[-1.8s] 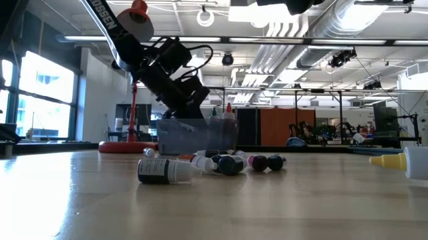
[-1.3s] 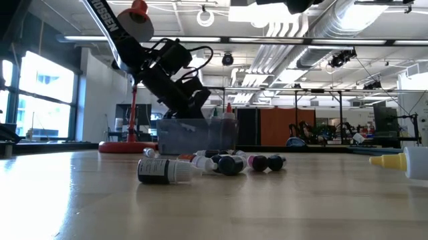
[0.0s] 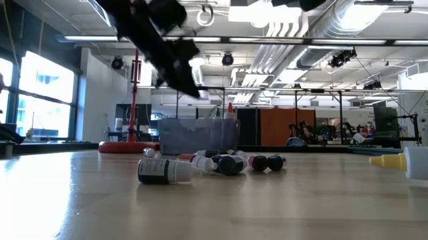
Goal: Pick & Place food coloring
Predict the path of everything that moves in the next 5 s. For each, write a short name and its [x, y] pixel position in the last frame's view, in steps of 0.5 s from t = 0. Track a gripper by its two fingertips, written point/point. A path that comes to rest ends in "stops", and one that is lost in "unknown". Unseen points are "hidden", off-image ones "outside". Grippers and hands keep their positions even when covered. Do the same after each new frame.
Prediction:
robot's left gripper: [199, 97]/[199, 97] [179, 18]/[179, 18] outside [172, 1]/[172, 1] [171, 3]/[171, 3] [169, 8]/[169, 8] [169, 7]/[169, 7] [169, 7]/[169, 7] [169, 8]/[169, 8] [170, 11]/[170, 11] [171, 15]/[171, 15]
robot's right gripper: [273, 3]/outside outside [313, 18]/[302, 52] [406, 107]/[395, 116] outside/[402, 126] outside/[403, 159] [410, 177]/[394, 180] [398, 176]/[393, 178] [374, 122]/[359, 127] outside outside

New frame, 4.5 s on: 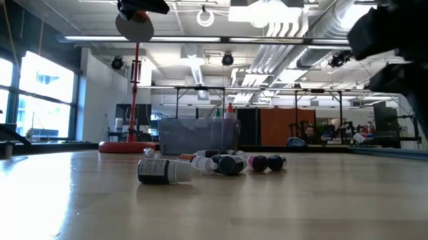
yellow-capped squeeze bottle: hidden hidden hidden hidden [343, 94] [218, 43] [222, 11] [257, 15] [255, 15] stops
robot's left gripper: [170, 11]/[170, 11] [171, 15]/[171, 15] [171, 15]/[171, 15] [173, 14]/[173, 14] [173, 13]/[173, 12] [180, 30]/[180, 23] [194, 26]/[197, 20] [198, 17]/[201, 9] [231, 6]/outside [241, 6]/outside [249, 5]/outside
robot's right gripper: outside outside outside outside [274, 66]/[268, 73] [201, 25]/[205, 27] outside outside outside outside outside

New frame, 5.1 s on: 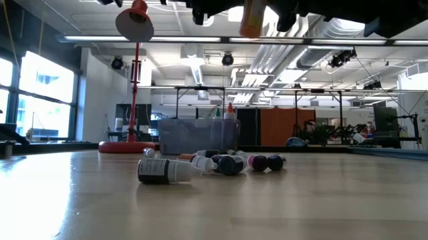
yellow-capped squeeze bottle: [253, 13] [253, 13] [253, 13] [253, 13] [252, 14] [251, 17] [244, 30] [210, 25] [180, 39] [201, 81] [220, 87]
robot's left gripper: outside [256, 3]/outside [260, 7]/outside [260, 7]/outside [260, 7]/outside [260, 8]/outside [256, 26]/[259, 16] [222, 10]/[227, 5] [185, 32]/[187, 27] [213, 83]/[217, 79] [222, 94]/[227, 91]

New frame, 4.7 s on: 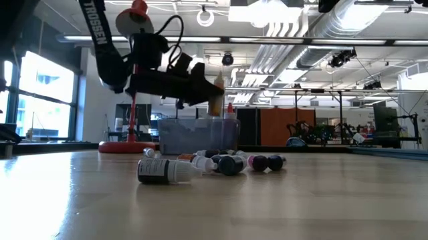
yellow-capped squeeze bottle: [217, 95] [223, 82] [223, 87] [219, 90] [220, 85] [221, 82] [221, 82] [219, 90] [219, 102] [218, 115] [217, 124]
robot's left gripper: [220, 95]/[224, 91] [226, 79]/[231, 75] [224, 86]/[230, 83] [221, 89]/[227, 87] [221, 84]/[227, 82] [224, 80]/[229, 78] [224, 80]/[229, 78] [222, 83]/[228, 81] [209, 108]/[220, 107] [198, 93]/[206, 94] [193, 64]/[201, 59]
robot's right gripper: outside outside/[285, 7] [236, 35]/[240, 40] [218, 62]/[222, 66] [220, 68]/[223, 72] [218, 68]/[222, 71] [220, 69]/[223, 71] [219, 74]/[222, 76] [216, 87]/[219, 87] [214, 103]/[217, 103] [215, 111]/[218, 111]

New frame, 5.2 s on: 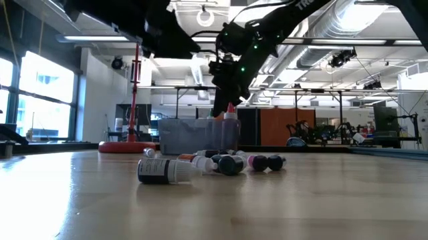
robot's left gripper: [194, 55]/[200, 47] [189, 50]/[196, 44] [176, 70]/[186, 66] [177, 109]/[189, 107] [194, 124]/[206, 121] [193, 123]/[205, 123] [193, 125]/[205, 125] [204, 133]/[217, 133] [198, 138]/[210, 139] [198, 142]/[210, 142] [196, 145]/[208, 145]
robot's right gripper: [215, 115]/[218, 114] [215, 115]/[219, 114] [214, 92]/[218, 93] [225, 50]/[229, 54] [239, 58]/[243, 60] stops

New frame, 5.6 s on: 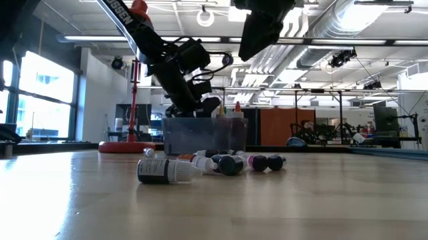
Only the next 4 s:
small dark food coloring bottle: [276, 163] [276, 163] [276, 163] [276, 163] [276, 163] [284, 162] [251, 118] [194, 79] [187, 117]
robot's left gripper: [197, 146]/[208, 147] [188, 131]/[199, 134] [180, 101]/[189, 101] [162, 54]/[163, 44] [129, 62]/[129, 49] [120, 63]/[122, 49] stops
robot's right gripper: [241, 57]/[243, 59] [244, 59]/[246, 61] [248, 74]/[248, 78] [279, 104]/[268, 109] [285, 130]/[273, 129] [285, 169]/[271, 164] [265, 153]/[261, 152] [191, 84]/[194, 84] [181, 118]/[185, 116]

